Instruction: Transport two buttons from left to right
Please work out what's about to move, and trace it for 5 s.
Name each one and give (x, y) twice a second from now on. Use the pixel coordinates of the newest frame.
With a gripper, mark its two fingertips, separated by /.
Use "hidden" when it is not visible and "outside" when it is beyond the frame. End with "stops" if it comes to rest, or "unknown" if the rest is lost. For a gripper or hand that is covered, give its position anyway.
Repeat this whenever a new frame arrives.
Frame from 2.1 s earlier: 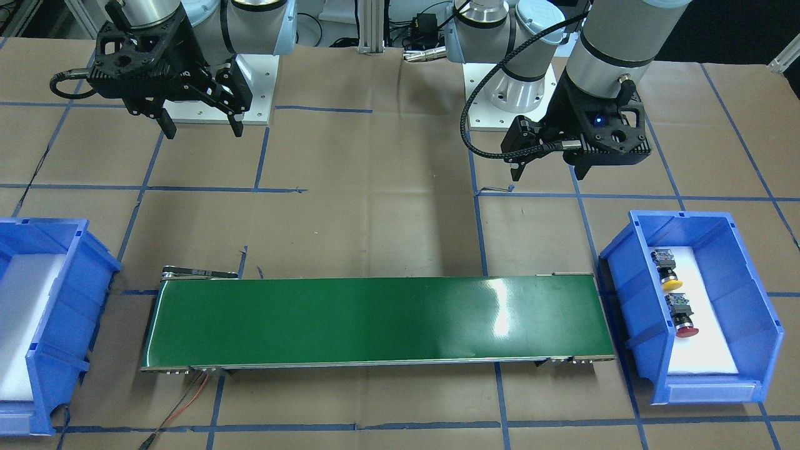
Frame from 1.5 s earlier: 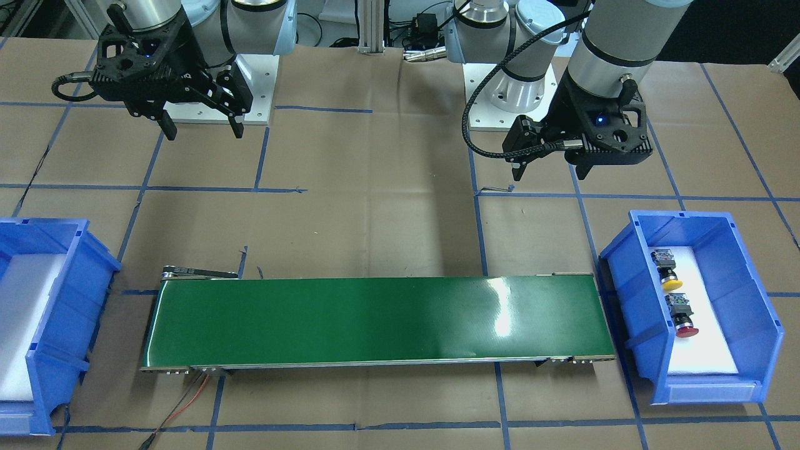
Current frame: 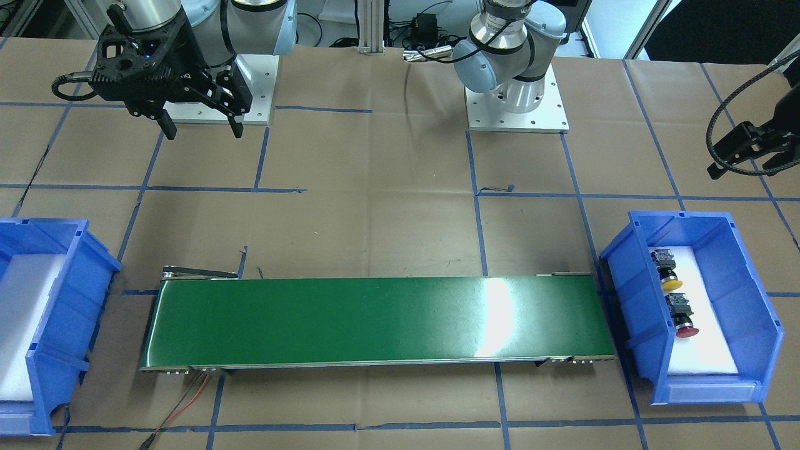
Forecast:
yellow push button: (668, 270) (668, 270) (668, 270) (668, 270) (668, 270) (668, 270) (668, 270) (689, 262) (713, 253) (702, 256) (670, 266)
robot's left gripper: (762, 173)/(712, 176) (759, 189)/(710, 193) (733, 222)/(687, 226) (713, 249)/(669, 250) (696, 265)/(654, 266) (688, 270)/(647, 271) (682, 271)/(646, 272) (670, 271)/(653, 271) (702, 262)/(683, 263) (742, 257)/(721, 257) (677, 274)/(653, 271)

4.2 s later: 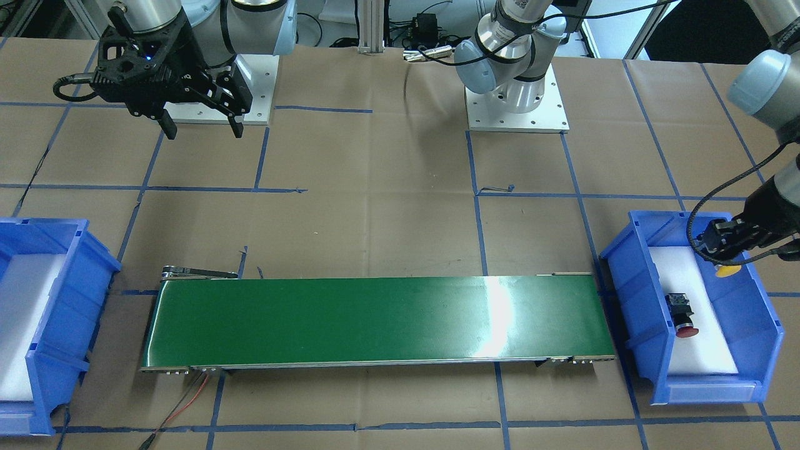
yellow push button: (722, 250) (690, 260) (636, 274) (554, 296) (536, 312) (532, 316) (526, 316) (513, 317) (501, 317) (488, 318) (476, 318)
robot's left gripper: (723, 257)/(703, 258) (731, 263)/(707, 261) (641, 278)/(617, 277) (557, 299)/(534, 299) (542, 314)/(520, 313) (544, 316)/(523, 316) (566, 312)/(519, 312) (612, 257)/(552, 258) (674, 235)/(611, 236) (766, 238)/(707, 238) (792, 251)/(736, 251)

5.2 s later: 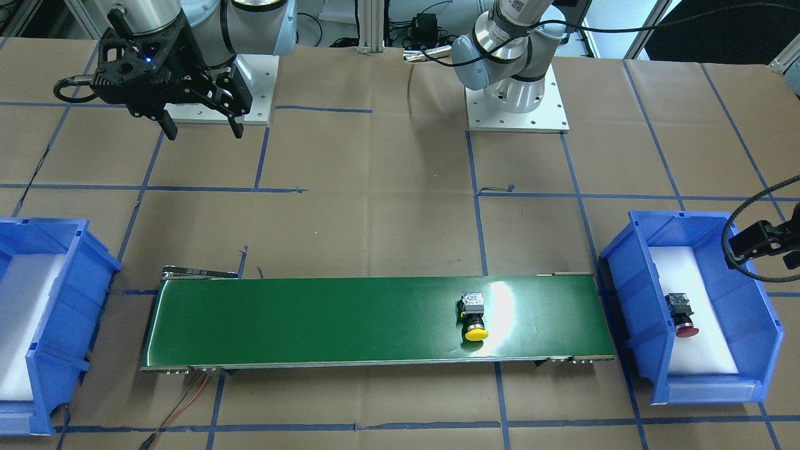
yellow push button: (472, 318) (461, 318) (449, 318) (437, 318) (425, 318) (413, 319) (401, 319) (389, 319) (376, 319) (363, 320) (349, 320)
red push button: (681, 314) (681, 314) (681, 314) (681, 314) (681, 314) (681, 314) (699, 307) (721, 295) (752, 271) (707, 282) (660, 291)
robot's left gripper: (784, 263)/(731, 263) (763, 292)/(713, 292) (734, 303)/(687, 303) (713, 310)/(668, 310) (706, 313)/(663, 313) (697, 315)/(664, 314) (691, 315)/(672, 315) (732, 294)/(711, 294) (761, 270)/(737, 270) (718, 283)/(693, 282) (651, 284)/(627, 284)

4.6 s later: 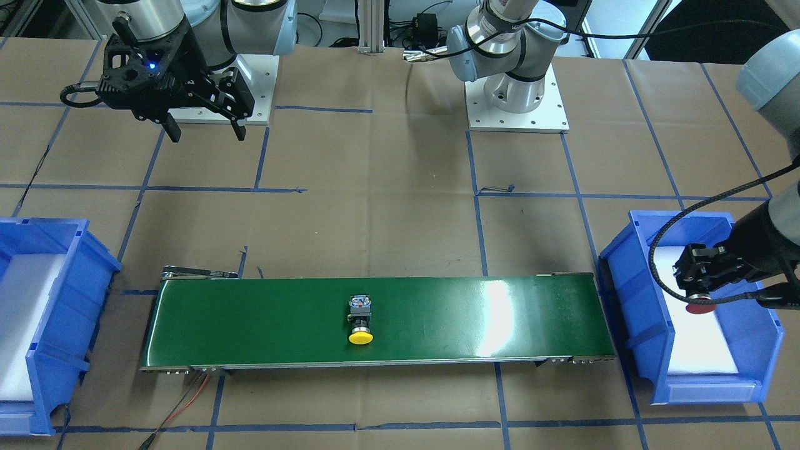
yellow push button: (360, 320) (346, 320) (332, 320) (319, 320) (306, 320) (293, 321) (278, 321) (268, 321) (258, 321) (248, 321) (213, 319)
red push button: (696, 285) (651, 292) (606, 300) (591, 308) (586, 312) (583, 314) (574, 314) (561, 314) (548, 315) (535, 315) (523, 315)
robot's left gripper: (704, 285)/(679, 283) (642, 283)/(618, 283) (610, 294)/(587, 294) (600, 308)/(578, 308) (597, 310)/(575, 311) (592, 311)/(571, 312) (596, 309)/(559, 312) (617, 302)/(567, 306) (627, 259)/(574, 263) (588, 194)/(531, 198) (578, 173)/(521, 176)
robot's right gripper: (241, 137)/(181, 138) (242, 138)/(183, 139) (240, 138)/(181, 139) (238, 140)/(178, 140) (241, 164)/(182, 164) (244, 246)/(186, 248) (255, 299)/(199, 301) (263, 322)/(209, 324) (270, 325)/(219, 327) (263, 327)/(221, 328) (245, 328)/(223, 328)

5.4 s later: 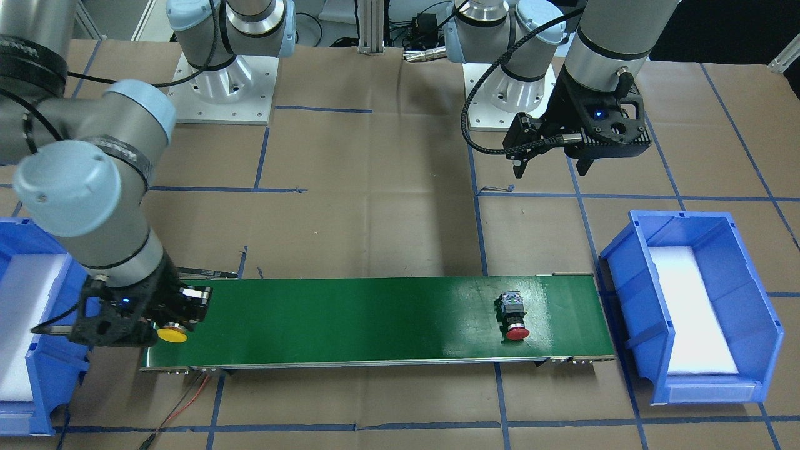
yellow push button: (176, 316) hidden hidden hidden hidden (42, 284) stops
red push button: (512, 315) (500, 316) (488, 316) (477, 317) (466, 317) (454, 318) (442, 318) (429, 318) (418, 318) (406, 318) (393, 318)
robot's right gripper: (189, 324)/(165, 323) (17, 288)/outside outside (14, 288)/outside (40, 294)/(17, 296) (54, 291)/(32, 292) (55, 290)/(22, 291) (39, 286)/outside outside (95, 290)/(29, 292) (204, 272)/(143, 271)

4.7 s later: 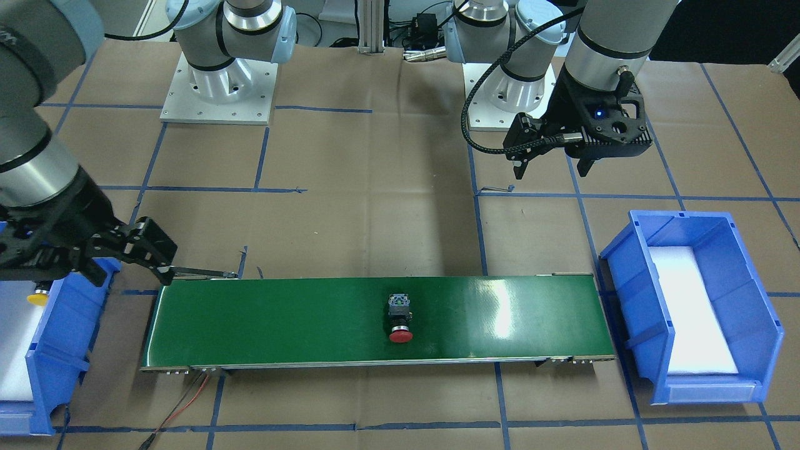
red push button: (400, 318) (387, 318) (373, 319) (360, 319) (347, 319) (334, 319) (321, 320) (307, 320) (294, 321) (280, 321) (266, 321)
robot's right gripper: (166, 280)/(103, 280) (216, 275)/(157, 274) (225, 281)/(167, 280) (210, 285)/(150, 281) (208, 284)/(147, 281) (211, 284)/(151, 280) (236, 282)/(178, 277) (270, 297)/(216, 297) (289, 311)/(237, 310) (293, 320)/(242, 318) (288, 320)/(239, 318)

